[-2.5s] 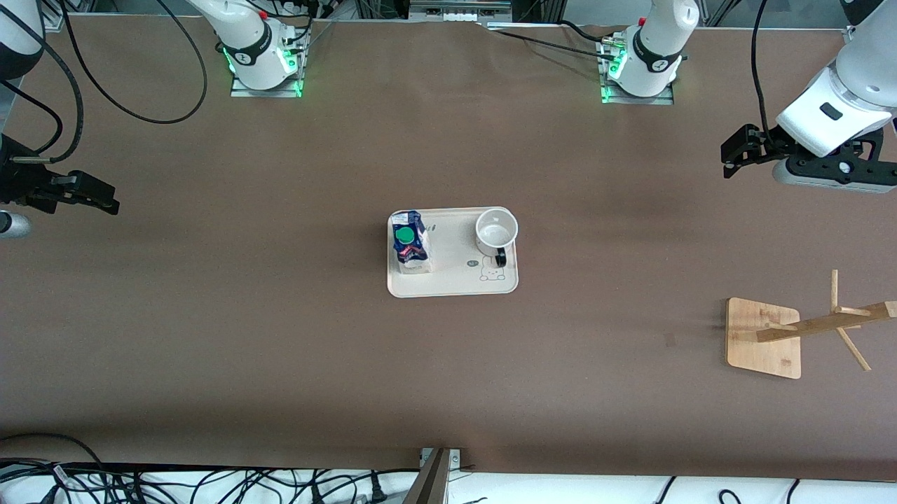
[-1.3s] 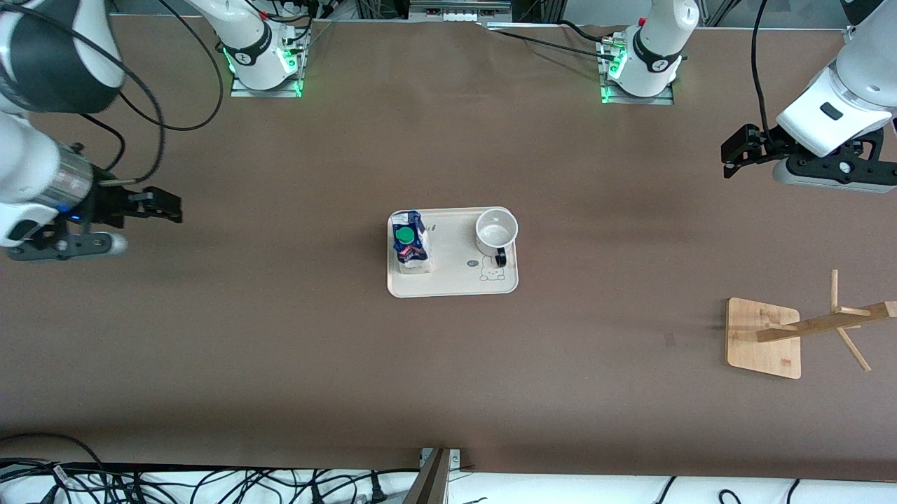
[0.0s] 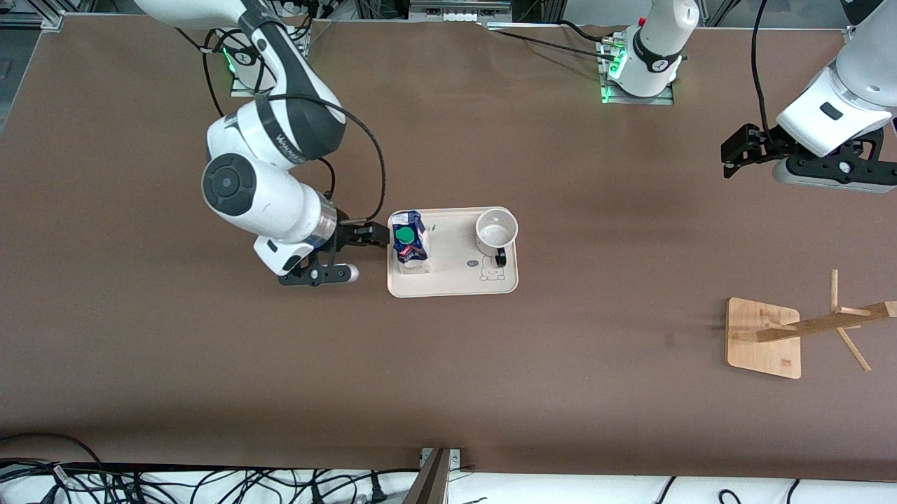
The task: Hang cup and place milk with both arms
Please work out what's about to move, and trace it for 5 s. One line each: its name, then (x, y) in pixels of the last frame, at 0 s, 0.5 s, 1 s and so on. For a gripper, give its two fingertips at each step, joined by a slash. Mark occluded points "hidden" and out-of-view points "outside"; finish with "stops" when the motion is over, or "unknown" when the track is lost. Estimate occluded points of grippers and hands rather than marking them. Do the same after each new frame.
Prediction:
blue and white milk carton: (409, 241) (409, 241) (409, 241) (409, 241) (409, 241) (409, 241) (408, 243) (396, 245) (306, 244) (209, 251) (189, 238)
robot's left gripper: (728, 173)/(788, 179) (728, 173)/(788, 179) (728, 173)/(788, 179) (728, 172)/(788, 179) (728, 172)/(788, 179) (728, 172)/(788, 179) (728, 172)/(788, 178) (725, 168)/(783, 174) (702, 181)/(758, 189) (620, 193)/(667, 195) (514, 216)/(557, 207)
robot's right gripper: (338, 248)/(381, 245) (365, 240)/(407, 234) (384, 231)/(425, 223) (384, 232)/(424, 225) (383, 232)/(423, 225) (385, 234)/(421, 227) (394, 234)/(414, 230) (390, 223)/(411, 219) (285, 220)/(310, 217) (181, 232)/(206, 230) (161, 227)/(184, 228)

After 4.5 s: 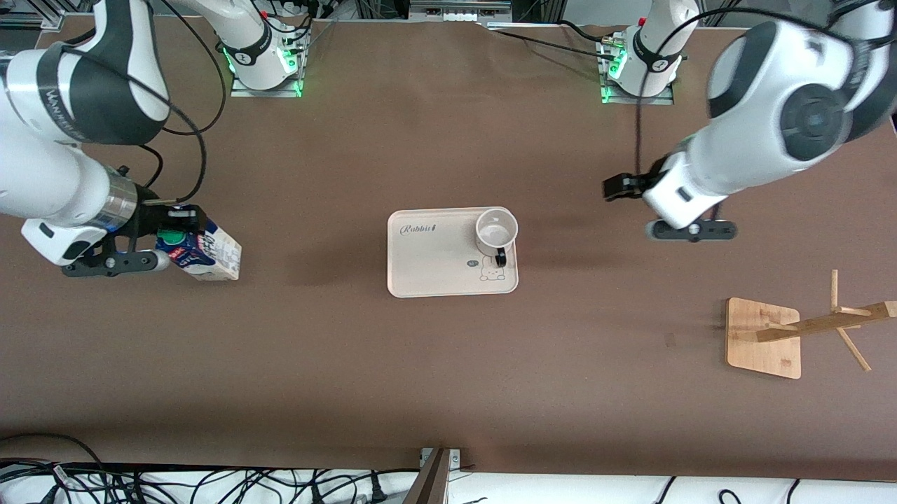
blue and white milk carton: (203, 252) (190, 239) (205, 246) (214, 255) stops
white smiley mug with black handle: (496, 234) (496, 234) (496, 234) (497, 234) (510, 238) (587, 258) (672, 270) (764, 274) (830, 281) (825, 296) (820, 311)
robot's left gripper: (612, 195)/(659, 196) (509, 217)/(552, 208) (466, 242)/(502, 230) (471, 237)/(488, 231) (480, 242)/(483, 241) (532, 252)/(535, 251) (672, 265)/(676, 264) (779, 265)/(783, 266) (821, 262)/(825, 262) (820, 263)/(834, 263) (793, 253)/(840, 255)
robot's right gripper: (178, 232)/(203, 230) (161, 227)/(185, 228) (185, 239)/(208, 240) (202, 254)/(224, 255) (179, 247)/(222, 249) (123, 202)/(169, 204) (121, 190)/(174, 187) (103, 192)/(161, 190) (71, 210)/(139, 211) (54, 215)/(122, 213) (27, 208)/(89, 205)

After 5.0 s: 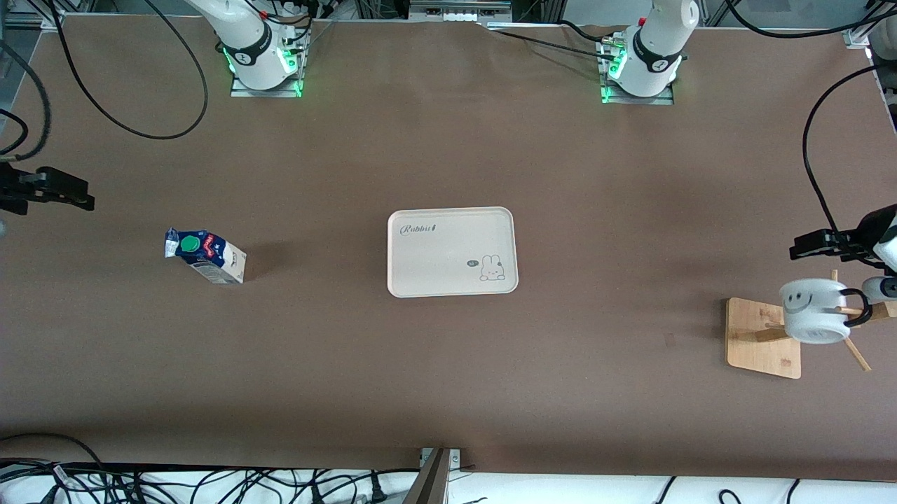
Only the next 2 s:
robot's left gripper: (794, 254)/(840, 256) (771, 234)/(826, 242) (753, 206)/(811, 210) (749, 182)/(808, 186) (741, 174)/(799, 180)
robot's right gripper: (28, 208)/(90, 205) (27, 204)/(90, 198) (20, 191)/(89, 185) (24, 190)/(89, 186) (54, 184)/(112, 186)

